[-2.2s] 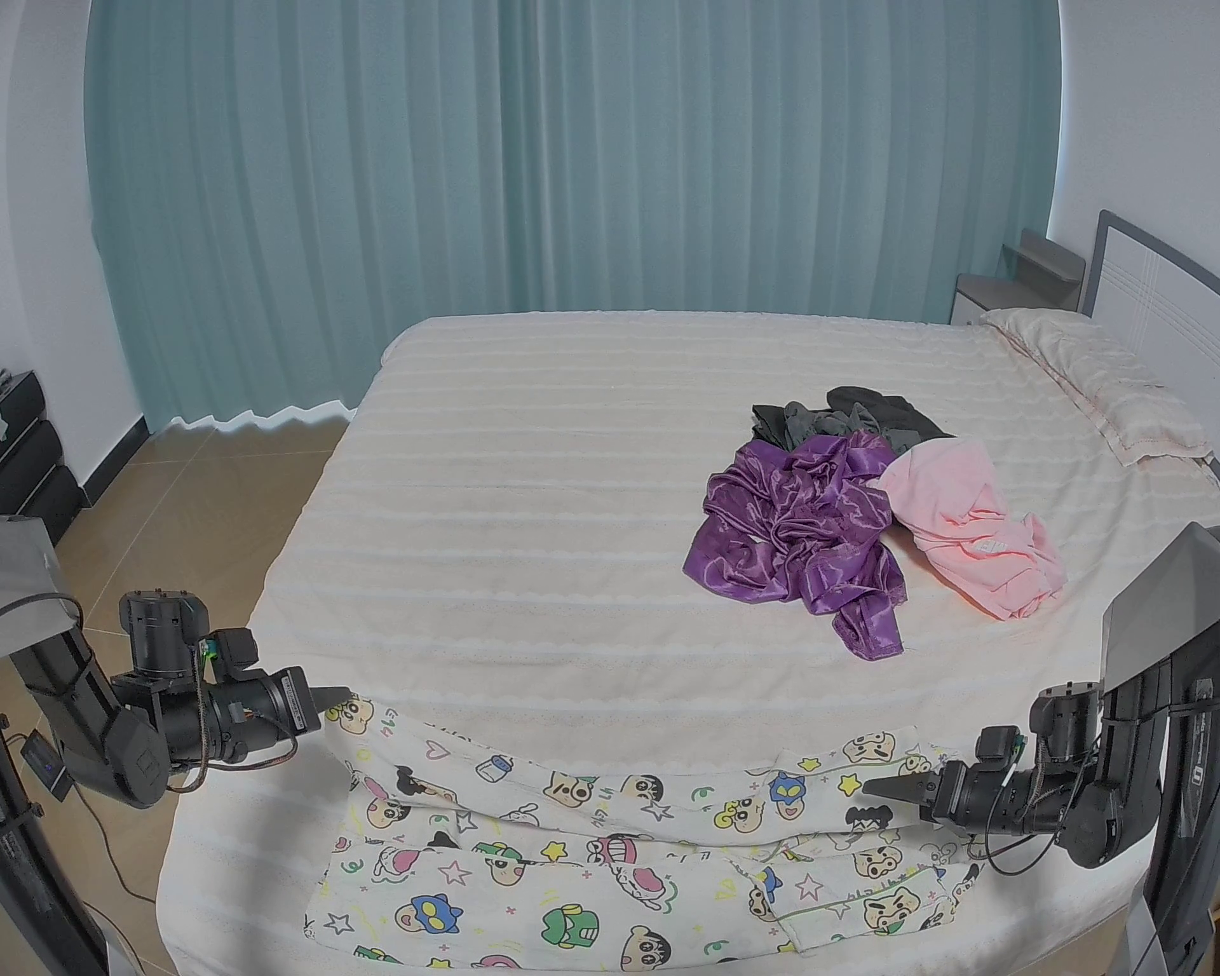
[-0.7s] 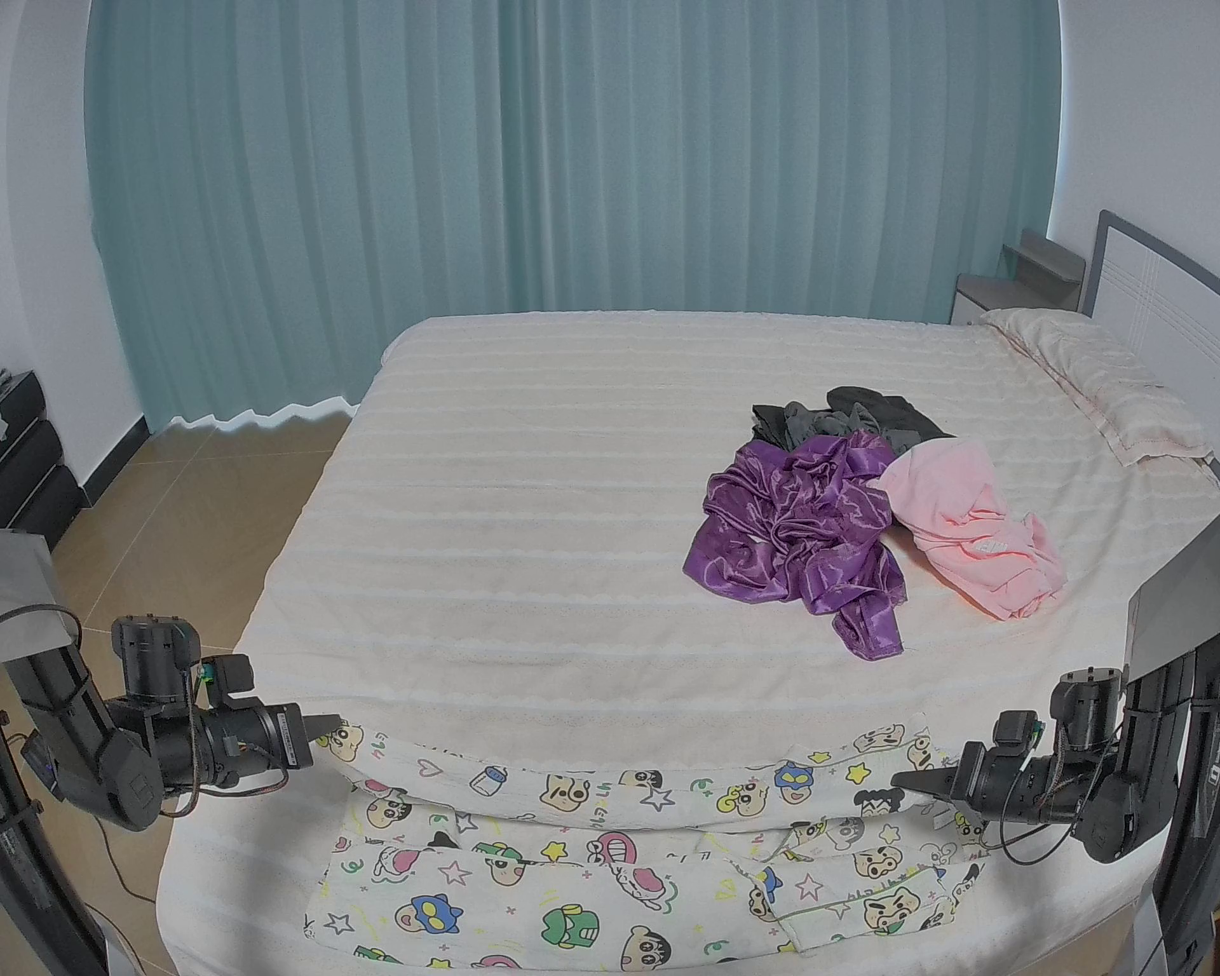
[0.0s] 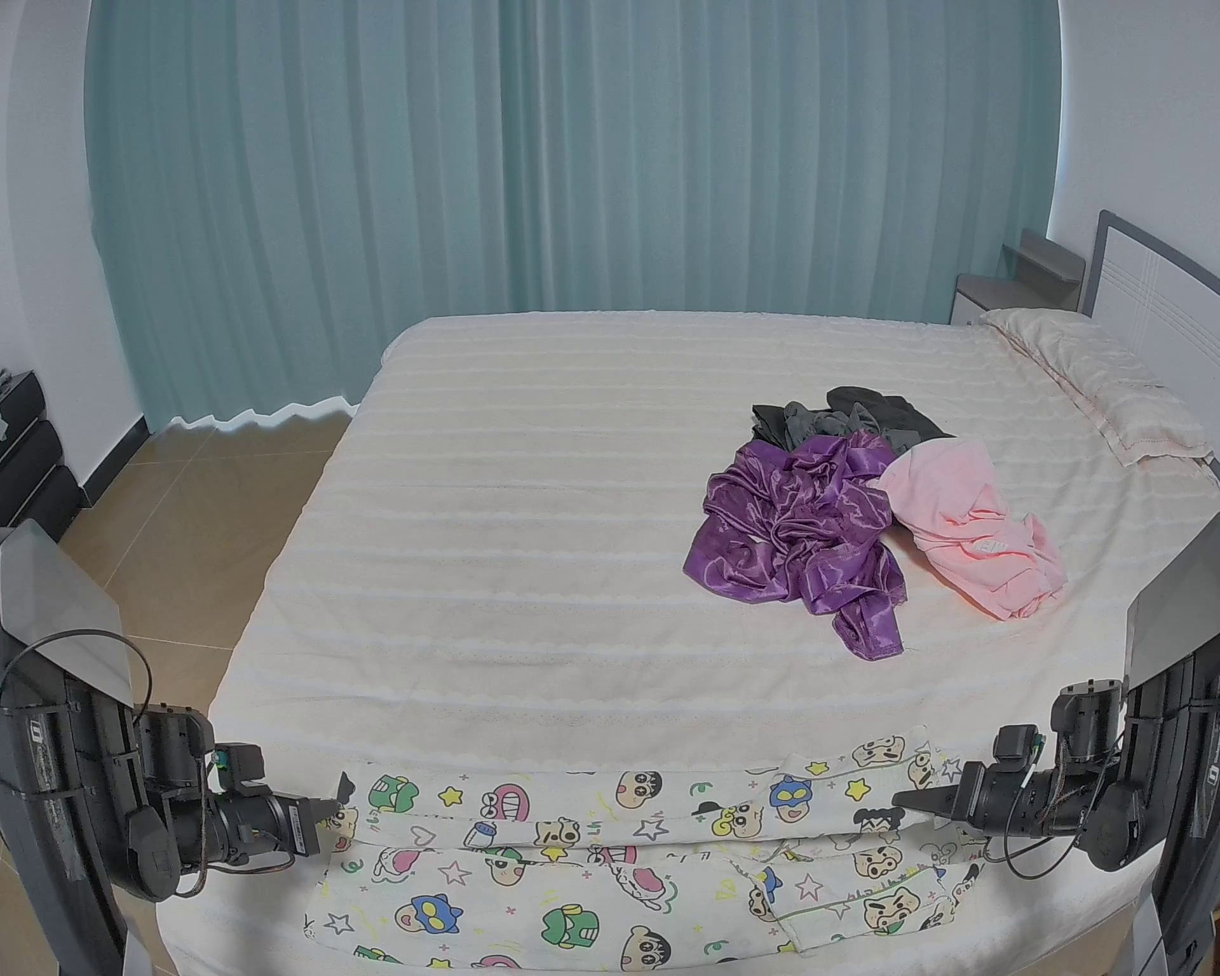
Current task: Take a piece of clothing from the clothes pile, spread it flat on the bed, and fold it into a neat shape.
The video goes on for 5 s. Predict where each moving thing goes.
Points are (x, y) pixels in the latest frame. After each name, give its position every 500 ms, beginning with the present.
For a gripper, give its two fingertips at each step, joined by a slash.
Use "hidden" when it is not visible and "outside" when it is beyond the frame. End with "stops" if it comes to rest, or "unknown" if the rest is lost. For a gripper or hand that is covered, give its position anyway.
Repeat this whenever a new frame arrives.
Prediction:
robot's left gripper: (331, 810)/(334, 810) (335, 827)/(338, 827) (294, 815)/(361, 821) (252, 791)/(304, 772) (243, 786)/(294, 766) (243, 784)/(296, 765) (257, 786)/(316, 772) (294, 814)/(362, 809) (332, 834)/(407, 828) (328, 845)/(404, 839) (336, 839)/(413, 833)
robot's right gripper: (897, 799)/(898, 800) (894, 818)/(896, 819) (878, 807)/(918, 821) (867, 808)/(909, 821) (887, 819)/(897, 822) (907, 813)/(909, 814) (914, 840)/(919, 841) (901, 824)/(950, 830) (918, 788)/(963, 799) stops

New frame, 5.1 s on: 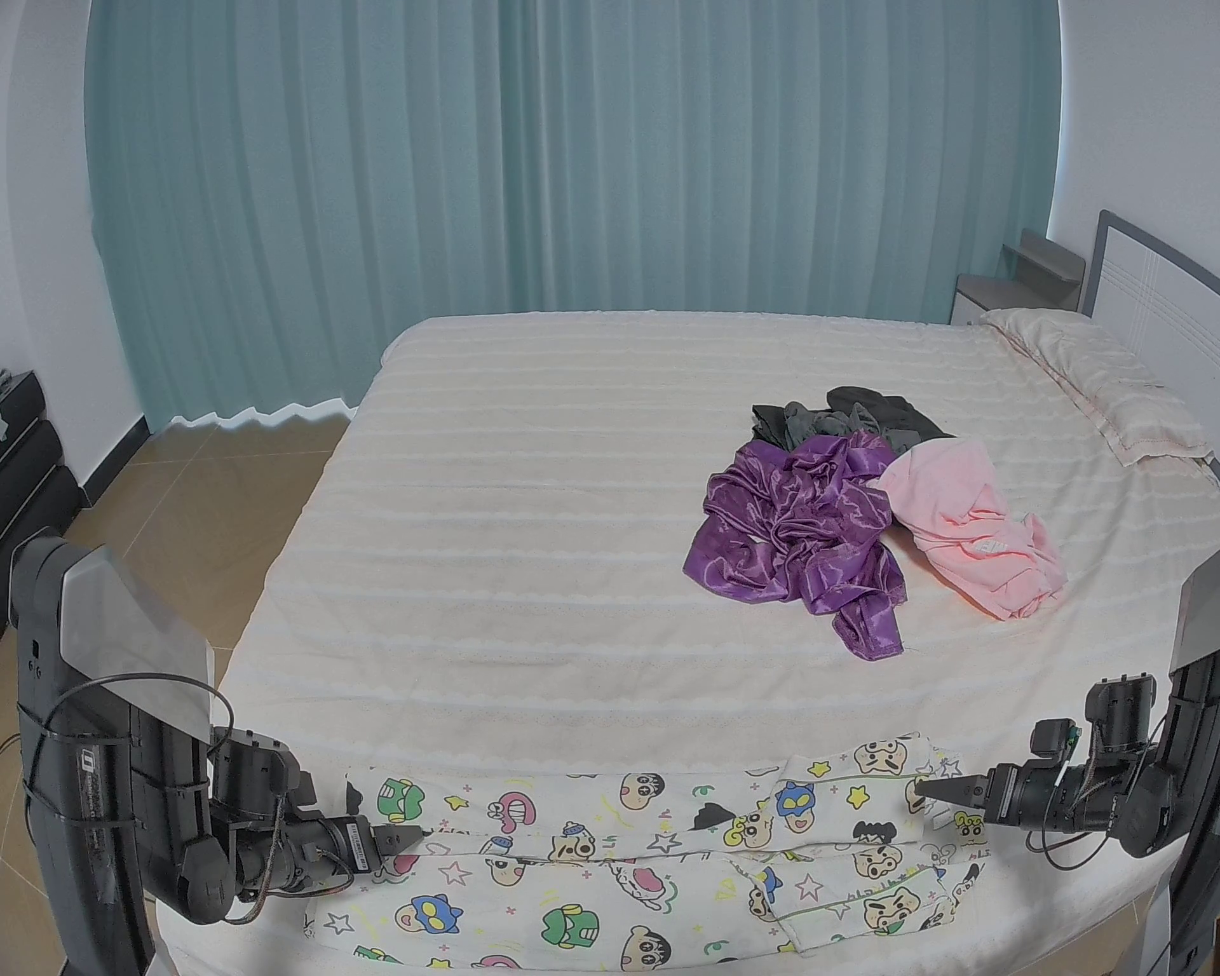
white cartoon-print shirt: (642, 864) (642, 864) (638, 862) (631, 858) (585, 853) (504, 836) (472, 830) (503, 835) (550, 839) (591, 839) (599, 841)
robot's left gripper: (339, 841)/(416, 835) (339, 844)/(418, 840) (367, 849)/(382, 848) (340, 813)/(346, 812) (291, 799)/(297, 798) (193, 725)/(198, 725) (185, 707)/(190, 706) (309, 739)/(316, 738) (469, 769)/(477, 768) (578, 785)/(586, 785) (654, 778)/(662, 779)

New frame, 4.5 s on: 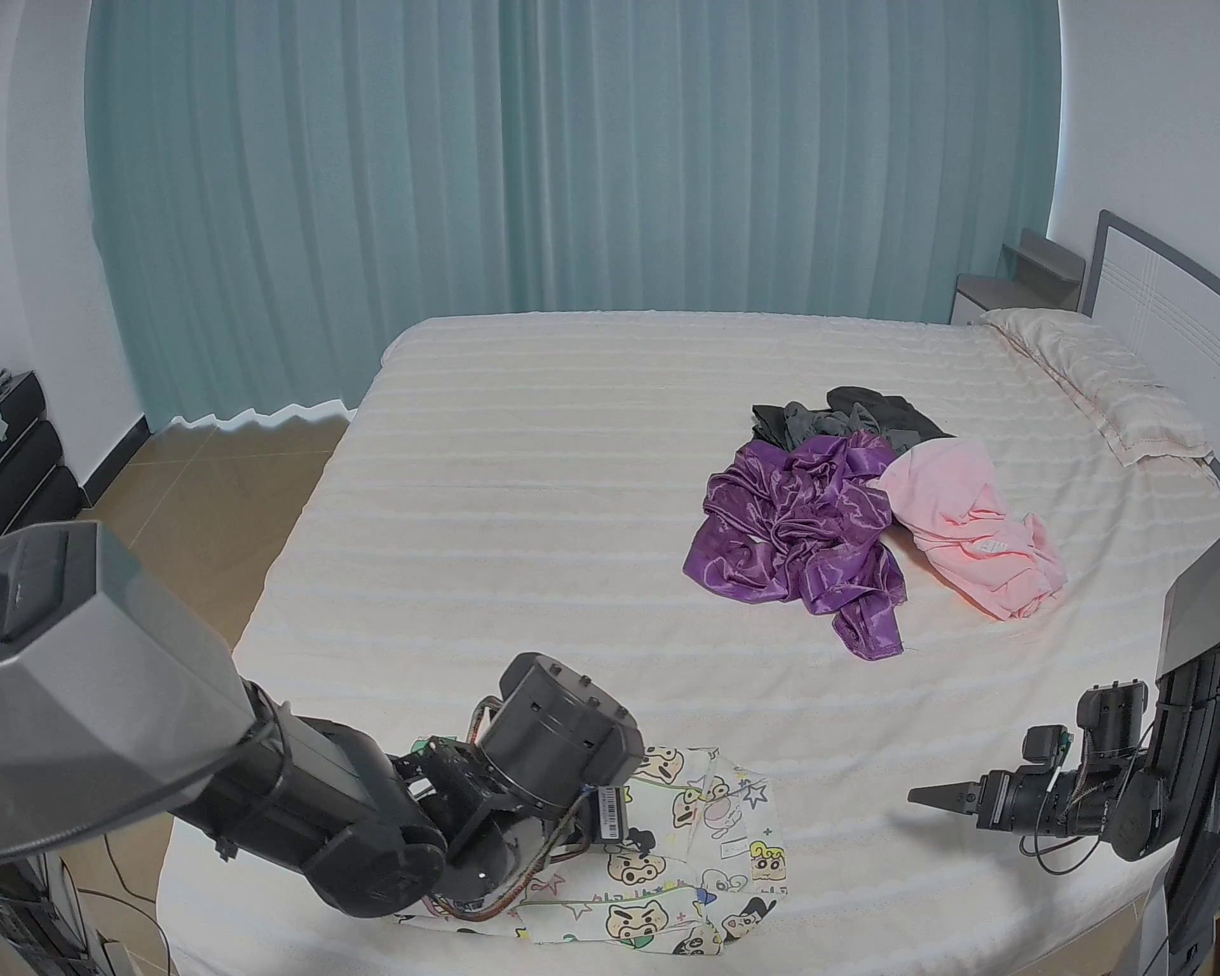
white cartoon-print shirt: (591, 839) (599, 841) (600, 841) (600, 840) (600, 839) (600, 838) (602, 820) (605, 793) (606, 787) (673, 783) (692, 793)
robot's left gripper: (578, 785)/(586, 785) (654, 778)/(662, 779) (683, 756)/(704, 756) (642, 772)/(760, 772) (497, 799)/(616, 803) (354, 811)/(456, 807) (340, 813)/(438, 807) (352, 808)/(445, 791) (347, 802)/(432, 780) stops
robot's right gripper: (912, 794)/(956, 803) (911, 795)/(956, 804) (911, 795)/(955, 804) (909, 796)/(953, 805) (909, 797)/(953, 806) (893, 792)/(941, 797) (836, 789)/(887, 803) (809, 793)/(864, 802) (787, 793)/(841, 804) (783, 806)/(841, 816) (776, 825)/(836, 832)

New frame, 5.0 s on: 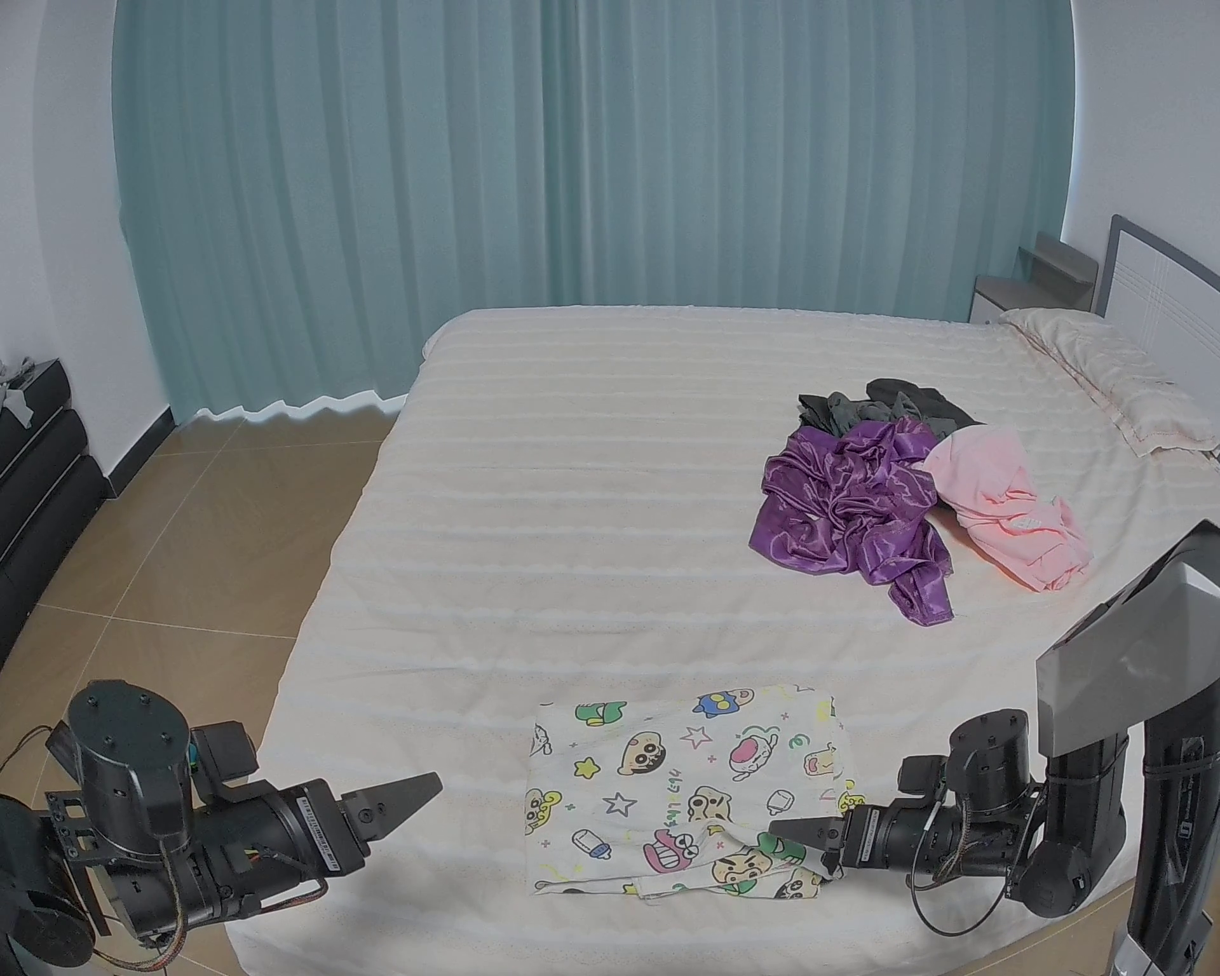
robot's right gripper: (776, 825)/(836, 832) (797, 843)/(815, 844) (834, 838)/(837, 838) (857, 847)/(860, 847) (809, 835)/(872, 836) (785, 842)/(843, 852) (825, 855)/(828, 856) (836, 878)/(856, 880) (844, 784)/(897, 804) (806, 679)/(857, 711) (795, 670)/(825, 689)

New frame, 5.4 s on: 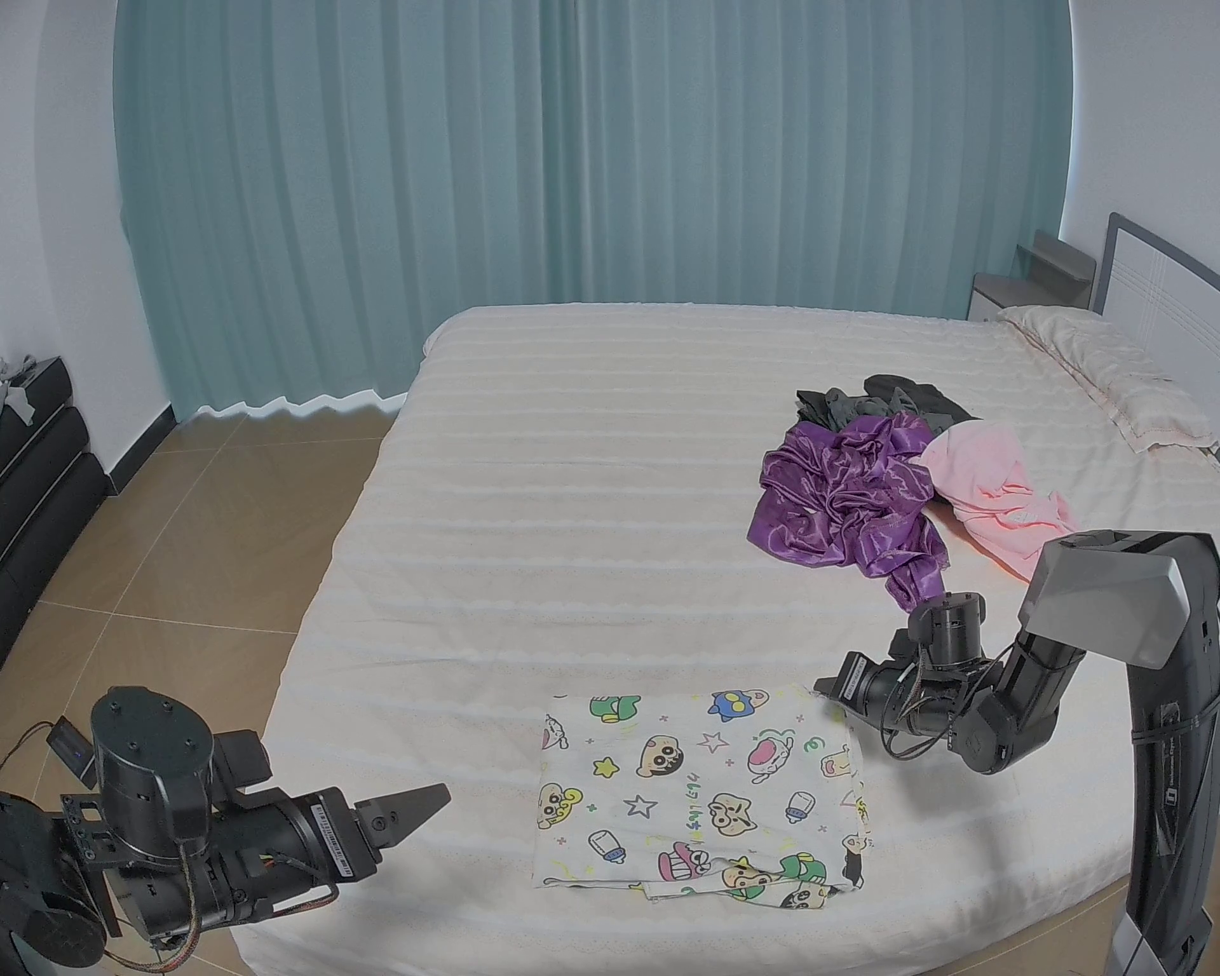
white cartoon-print shirt: (700, 795) (703, 797) (701, 795) (701, 795) (701, 795) (701, 795) (698, 793) (696, 787) (696, 770) (695, 762) (699, 758)
robot's left gripper: (353, 817)/(442, 796) (353, 818)/(442, 797) (373, 796)/(462, 769) (447, 731)/(531, 712) (506, 758)/(587, 754) (563, 768)/(631, 761) (589, 764)/(595, 763) (588, 745)/(593, 744) (587, 729)/(593, 727) (588, 722)/(593, 720) (586, 713)/(591, 711)
robot's right gripper: (821, 683)/(822, 684) (839, 680)/(840, 682) (834, 657)/(883, 698) (825, 728)/(878, 756) (788, 780)/(847, 796) (784, 784)/(825, 795) (800, 776)/(804, 777) (803, 761)/(806, 762) (804, 748)/(808, 750) (806, 736)/(810, 738) (817, 719)/(821, 721)

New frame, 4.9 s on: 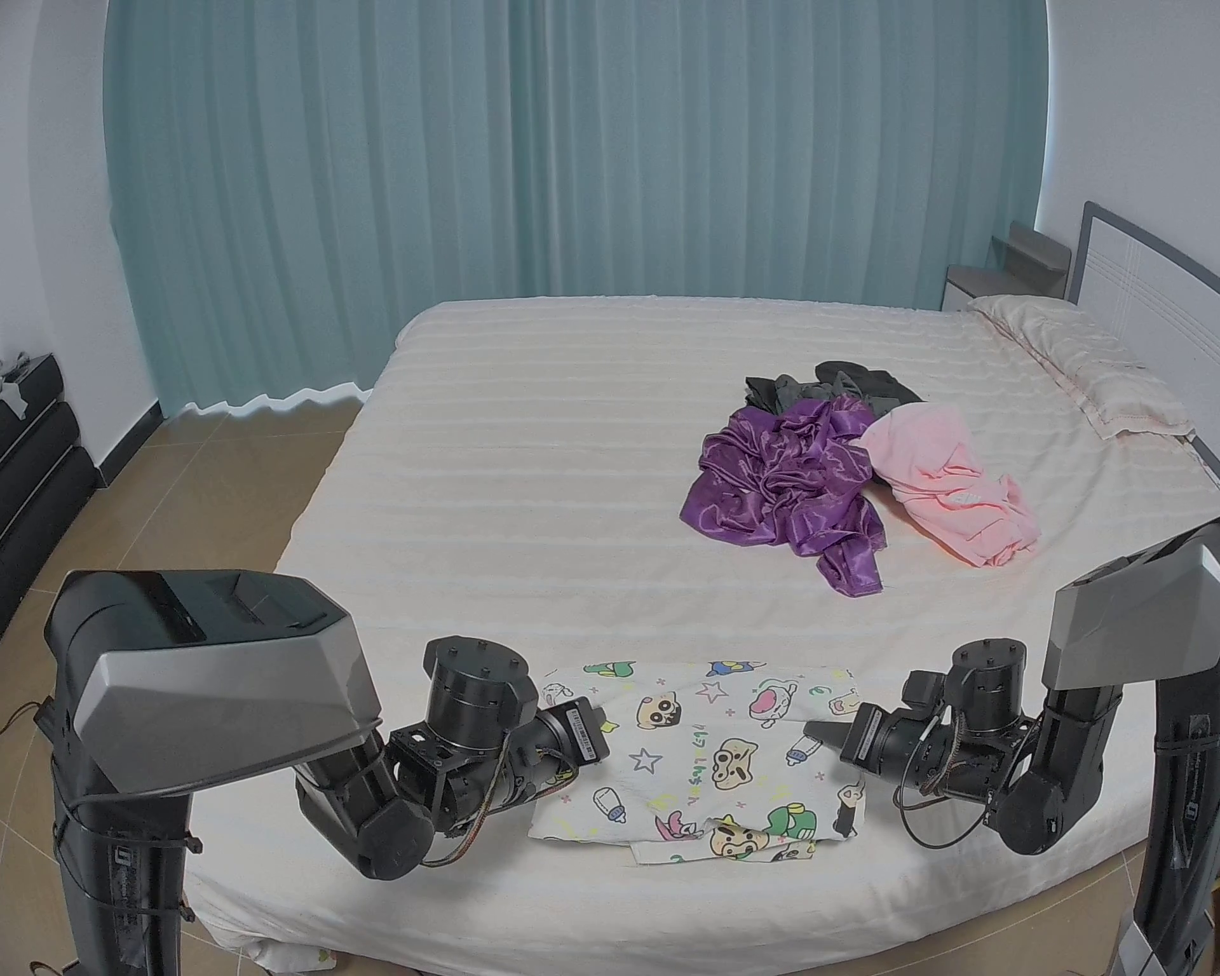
robot's left gripper: (586, 714)/(591, 712) (586, 713)/(591, 711) (585, 713)/(591, 711) (586, 710)/(591, 708) (581, 714)/(586, 713) (553, 726)/(571, 721) (493, 725)/(570, 697) (490, 722)/(554, 680) stops
robot's right gripper: (816, 722)/(819, 723) (821, 714)/(824, 716) (824, 711)/(827, 713) (829, 707)/(832, 709) (826, 714)/(829, 716) (821, 732)/(826, 735) (807, 709)/(859, 738) (835, 800)/(889, 806) (813, 811)/(866, 815) (836, 824)/(841, 824) (857, 835)/(858, 836)

